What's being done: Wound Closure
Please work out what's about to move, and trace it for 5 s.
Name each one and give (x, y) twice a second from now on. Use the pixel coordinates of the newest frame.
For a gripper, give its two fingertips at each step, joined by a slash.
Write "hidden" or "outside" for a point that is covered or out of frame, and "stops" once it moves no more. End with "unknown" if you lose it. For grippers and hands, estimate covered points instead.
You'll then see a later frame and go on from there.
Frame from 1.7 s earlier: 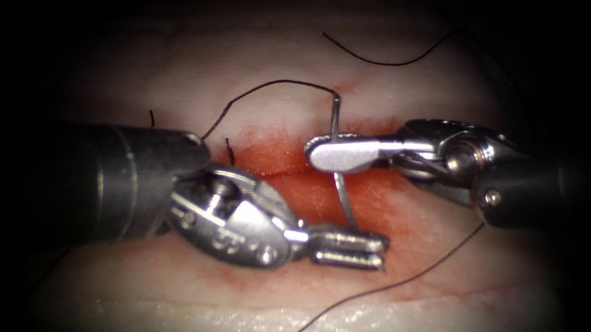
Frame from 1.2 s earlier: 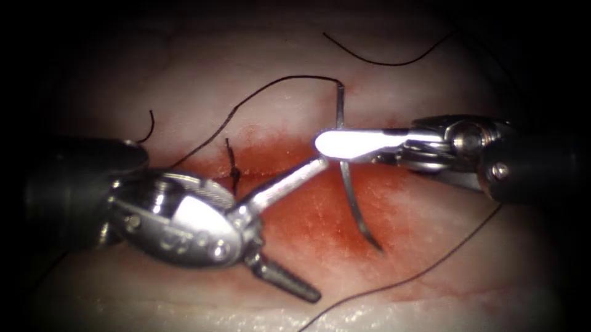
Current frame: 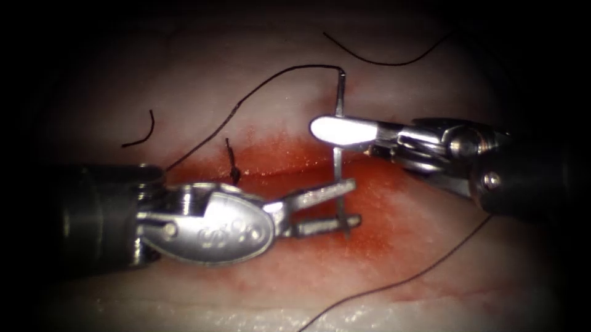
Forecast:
curved suture needle: (339, 155) (331, 156) (323, 158) (320, 161) (325, 166) (331, 172) (338, 165) (344, 159) (342, 146) (333, 127) (302, 111)
long black suture thread: (189, 153) (189, 158) (189, 163) (189, 166) (189, 164) (189, 163) (185, 159) (182, 156) (171, 148) (157, 138) (129, 127)
left gripper: (354, 184)/(360, 220) (345, 190)/(350, 219) (337, 196)/(340, 218) (335, 201)/(336, 219) (341, 206)/(341, 224) (346, 211)/(346, 230) (304, 186)/(321, 252) (261, 160)/(295, 274) (262, 168)/(291, 259) (293, 196)/(300, 219) (295, 199)/(302, 226)
right gripper: (311, 125)/(312, 129) (319, 123)/(320, 131) (327, 121)/(327, 133) (327, 125)/(326, 139) (314, 138)/(314, 151) (302, 151)/(301, 163) (307, 137)/(307, 147) (312, 123)/(313, 132) (310, 101)/(311, 112) (303, 74)/(304, 89) (272, 55)/(270, 73)

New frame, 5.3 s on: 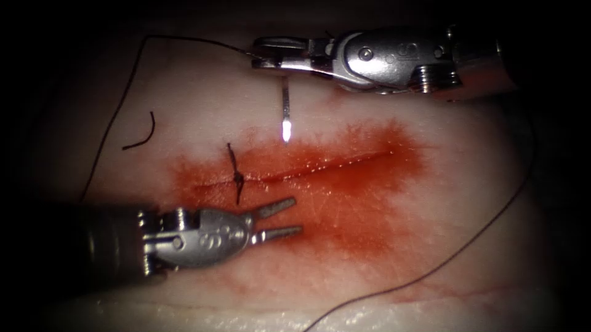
curved suture needle: (284, 99) (278, 101) (271, 103) (264, 134) (259, 171) (262, 197) (269, 197) (261, 177) (254, 158) (249, 153) (249, 172)
long black suture thread: (109, 126) (104, 127) (98, 127) (109, 135) (126, 147) (145, 165) (148, 170) (124, 154) (101, 137) (90, 133) (98, 146)
left gripper: (295, 201)/(302, 230) (292, 204)/(299, 234) (289, 208)/(296, 238) (276, 204)/(284, 235) (264, 199)/(274, 230) (266, 200)/(275, 229) (268, 199)/(274, 230) (267, 206)/(274, 235) (267, 213)/(274, 240) (266, 218)/(272, 243) (262, 219)/(270, 243)
right gripper: (254, 43)/(252, 63) (247, 47)/(245, 67) (240, 51)/(239, 71) (236, 89)/(235, 109) (234, 133)/(234, 152) (240, 162)/(241, 179) (248, 164)/(249, 179) (235, 138)/(234, 153) (221, 112)/(219, 127) (212, 109)/(209, 123) (210, 141)/(208, 152)

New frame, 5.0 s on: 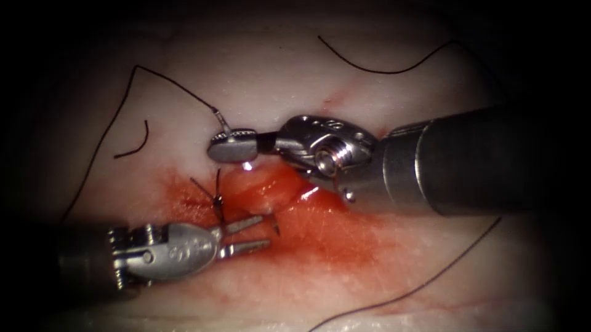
curved suture needle: (249, 172) (256, 168) (262, 162) (262, 158) (262, 170) (265, 172) (269, 164) (271, 162) (272, 171) (270, 187) (262, 174)
long black suture thread: (98, 146) (102, 144) (106, 144) (112, 148) (118, 158) (116, 162) (118, 158) (119, 158) (120, 164) (130, 170) (153, 177)
left gripper: (262, 219)/(270, 243) (260, 218)/(268, 243) (259, 218)/(266, 243) (258, 219)/(266, 243) (257, 219)/(265, 243) (251, 212)/(260, 247) (265, 196)/(276, 241) (285, 191)/(294, 225) (292, 200)/(296, 218) (287, 212)/(289, 229) (278, 199)/(278, 217)
right gripper: (210, 141)/(208, 152) (218, 124)/(215, 152) (225, 109)/(222, 146) (226, 110)/(224, 122) (224, 130)/(222, 142) (235, 126)/(235, 158) (256, 106)/(260, 149) (281, 91)/(284, 133) (297, 92)/(298, 134) (298, 115)/(299, 156) (301, 131)/(301, 171)

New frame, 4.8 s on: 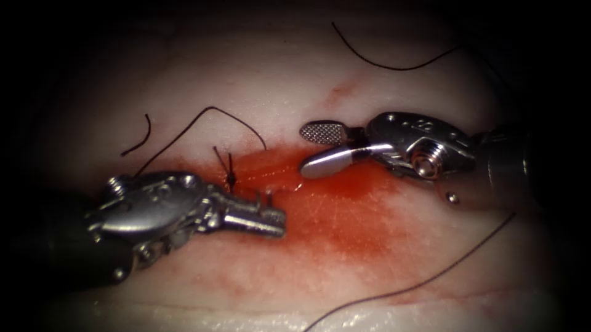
curved suture needle: (266, 192) (256, 148) (242, 66) (252, 93) (272, 140) (286, 158) (294, 155) (297, 152) (303, 149) (306, 142) (306, 122)
long black suture thread: (141, 171) (171, 187) (177, 185) (193, 173) (200, 168) (200, 169) (200, 169) (201, 169) (202, 168) (204, 167) (207, 165)
left gripper: (284, 217)/(284, 232) (269, 173)/(270, 195) (263, 89)/(266, 113) (277, 126)/(280, 149) (297, 184)/(298, 205) (310, 207)/(311, 226) (319, 205)/(320, 225) (317, 197)/(319, 227) (298, 162)/(307, 240) (279, 142)/(292, 243) (256, 177)/(258, 203)
right gripper: (300, 131)/(301, 171) (302, 132)/(302, 172) (301, 136)/(302, 174) (305, 131)/(306, 167) (310, 121)/(311, 154) (307, 116)/(308, 144) (286, 131)/(283, 154) (276, 140)/(275, 154) (278, 137)/(278, 148) (280, 130)/(280, 136) (278, 101)/(279, 106)

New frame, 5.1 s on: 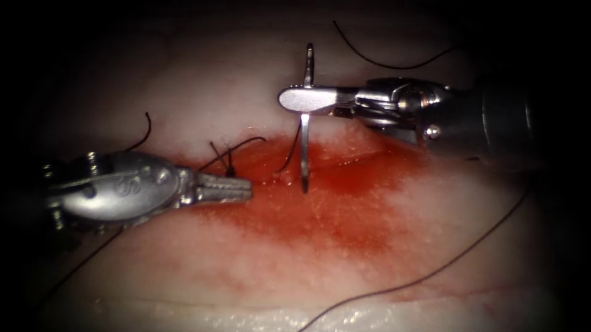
curved suture needle: (306, 118) (305, 135) (304, 152) (300, 167) (286, 168) (273, 156) (266, 159) (263, 166) (261, 174) (262, 179) (269, 198)
left gripper: (251, 184)/(251, 195) (255, 181)/(257, 191) (260, 178)/(262, 187) (262, 178)/(264, 187) (256, 191)/(253, 201) (254, 194)/(244, 209) (250, 196)/(239, 212) (247, 192)/(237, 212) (243, 185)/(236, 211) (240, 164)/(240, 213) (245, 178)/(250, 237)
right gripper: (278, 95)/(279, 100) (277, 105)/(277, 112) (275, 115)/(276, 125) (271, 123)/(271, 136) (256, 117)/(255, 133) (250, 100)/(247, 117) (246, 102)/(242, 120) (245, 113)/(239, 131) (243, 125)/(238, 143) (240, 134)/(236, 153) (243, 167)/(241, 186)

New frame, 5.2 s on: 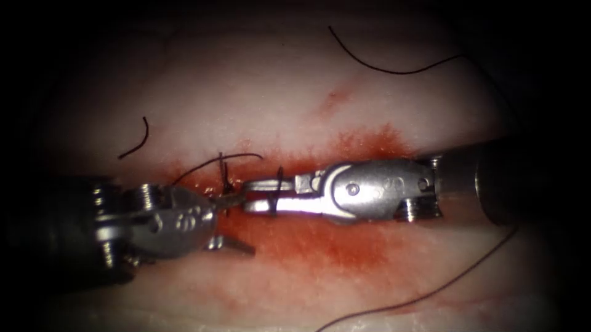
curved suture needle: (273, 209) (270, 177) (270, 177) (273, 177) (271, 171) (269, 169) (267, 171) (266, 175) (267, 174) (266, 179) (265, 187)
left gripper: (248, 196)/(254, 252) (228, 158)/(253, 276) (235, 196)/(254, 275) (278, 239)/(286, 282) (274, 245)/(282, 284) (271, 249)/(278, 286) (267, 251)/(275, 288) (264, 253)/(271, 290) (266, 253)/(273, 290) (266, 256)/(274, 291) (264, 259)/(272, 294)
right gripper: (247, 185)/(245, 206) (246, 129)/(244, 148) (246, 128)/(245, 147) (248, 133)/(247, 151) (246, 124)/(244, 142) (244, 120)/(242, 137) (241, 122)/(240, 138) (238, 127)/(237, 144) (238, 121)/(236, 136) (236, 130)/(234, 144) (235, 148)/(233, 161)

